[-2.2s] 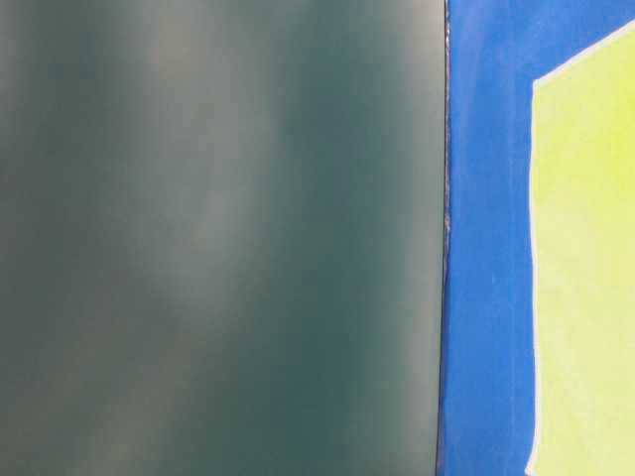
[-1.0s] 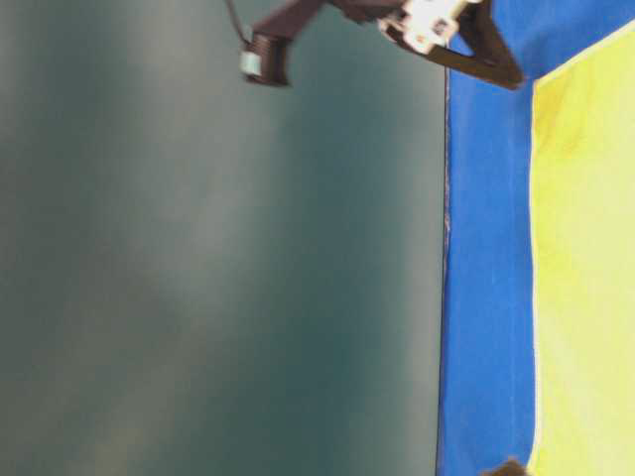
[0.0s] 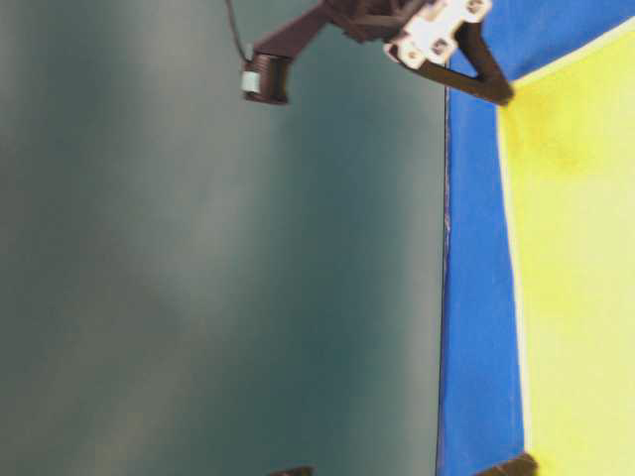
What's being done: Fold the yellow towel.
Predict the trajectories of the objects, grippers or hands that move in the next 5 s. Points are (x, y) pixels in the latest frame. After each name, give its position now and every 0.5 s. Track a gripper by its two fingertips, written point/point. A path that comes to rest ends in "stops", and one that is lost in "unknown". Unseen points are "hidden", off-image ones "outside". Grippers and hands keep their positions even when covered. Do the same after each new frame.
yellow towel: (576, 254) (570, 251) (591, 234) (625, 188) (630, 114) (631, 112) (633, 110) (633, 146) (632, 193) (619, 242) (586, 255)
left gripper: (528, 455)/(536, 464) (504, 453)/(511, 462) outside outside outside outside outside outside outside outside outside
right gripper: (506, 102)/(511, 95) (496, 88)/(502, 81) (513, 69)/(519, 62) outside outside outside (575, 23)/(608, 14) (600, 39)/(625, 31) (628, 67)/(633, 58) (618, 63)/(622, 52) (554, 47)/(560, 36)

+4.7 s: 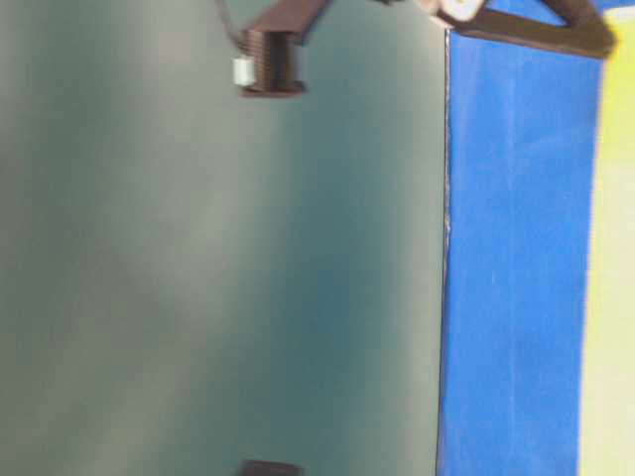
yellow towel: (612, 263) (569, 250) (530, 248) (497, 188) (489, 96) (461, 33) (462, 27) (550, 99) (568, 158) (577, 174) (577, 178)
left gripper: outside outside (444, 433)/(457, 449) (406, 245)/(419, 259) (390, 48)/(402, 54) (396, 0)/(407, 1) outside (633, 95)/(633, 106) (633, 209)/(633, 227) (605, 240)/(607, 279) (457, 347)/(465, 373)
right gripper: (607, 54)/(613, 43) (521, 43)/(527, 31) (429, 64)/(434, 53) (350, 115)/(356, 107) (324, 137)/(331, 130) outside outside (400, 179)/(406, 171) (425, 222)/(431, 214) (413, 214)/(422, 205) (337, 110)/(348, 101)

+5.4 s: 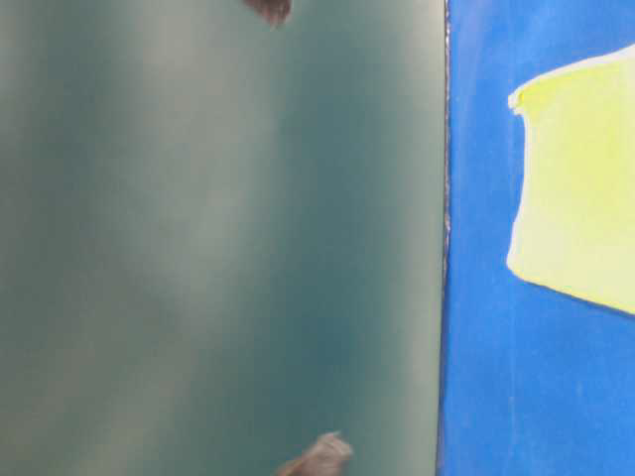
yellow towel: (577, 180) (577, 180) (577, 180) (577, 180) (577, 181) (574, 182) (560, 182) (558, 181) (589, 172) (620, 164) (620, 164)
left gripper: (334, 435)/(348, 450) (308, 450)/(322, 461) (353, 323)/(367, 331) (463, 272)/(475, 278) (532, 260)/(542, 265) (521, 266)/(528, 271) (492, 269)/(499, 274) (491, 277)/(499, 284) (564, 303)/(568, 317) (632, 330)/(632, 350) (540, 362)/(544, 381)
right gripper: (275, 24)/(287, 16) outside (405, 70)/(412, 64) (485, 98)/(491, 91) (538, 118)/(544, 110) (525, 118)/(531, 110) (496, 117)/(502, 109) (487, 105)/(493, 97) (562, 54)/(565, 48) (633, 5)/(633, 0) outside

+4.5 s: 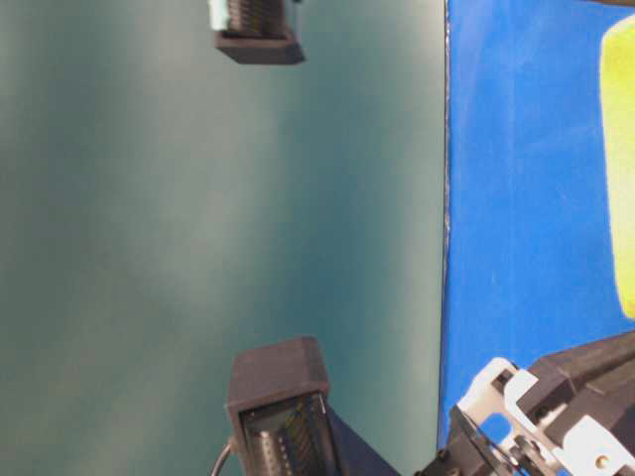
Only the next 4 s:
left gripper: (633, 329)/(633, 349) (543, 361)/(547, 380) (451, 394)/(459, 412) (380, 418)/(391, 436) outside outside outside outside outside

